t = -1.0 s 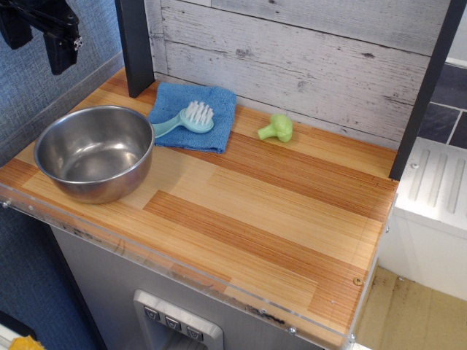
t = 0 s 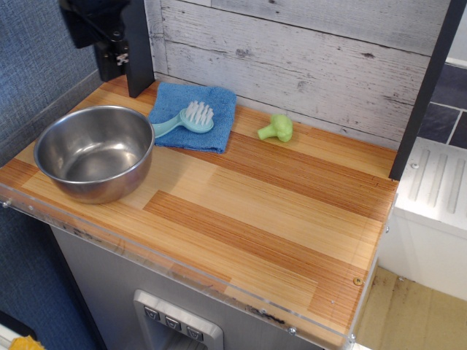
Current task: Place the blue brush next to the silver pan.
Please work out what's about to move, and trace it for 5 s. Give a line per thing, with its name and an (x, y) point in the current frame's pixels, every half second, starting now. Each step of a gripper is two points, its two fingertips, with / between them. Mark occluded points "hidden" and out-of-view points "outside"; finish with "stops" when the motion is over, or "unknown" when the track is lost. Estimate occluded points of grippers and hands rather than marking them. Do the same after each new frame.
light blue brush: (180, 122) (180, 122) (180, 122) (179, 123) (177, 112) (176, 112) (163, 100) (161, 102) (158, 105) (165, 154) (172, 204)
black robot gripper: (110, 79)/(82, 46) (153, 90)/(132, 58) (190, 101)/(171, 71) (199, 124)/(181, 96) (204, 144)/(189, 114) (204, 144)/(191, 119) (194, 133)/(182, 109) (196, 143)/(184, 117) (197, 153)/(185, 125) (201, 203)/(190, 174) (207, 249)/(195, 219)

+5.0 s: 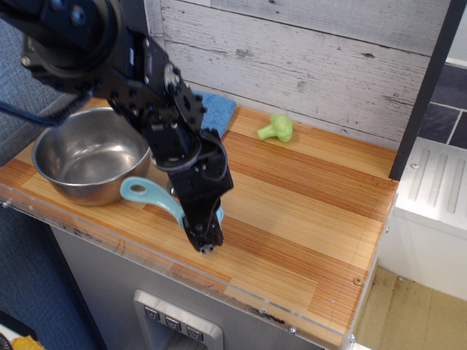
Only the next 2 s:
light blue brush: (172, 204) (172, 216) (175, 224) stops
black robot gripper: (207, 249)/(195, 219) (205, 257)/(192, 222) (203, 257)/(188, 217) (200, 182)/(181, 156) (195, 126)/(173, 104)

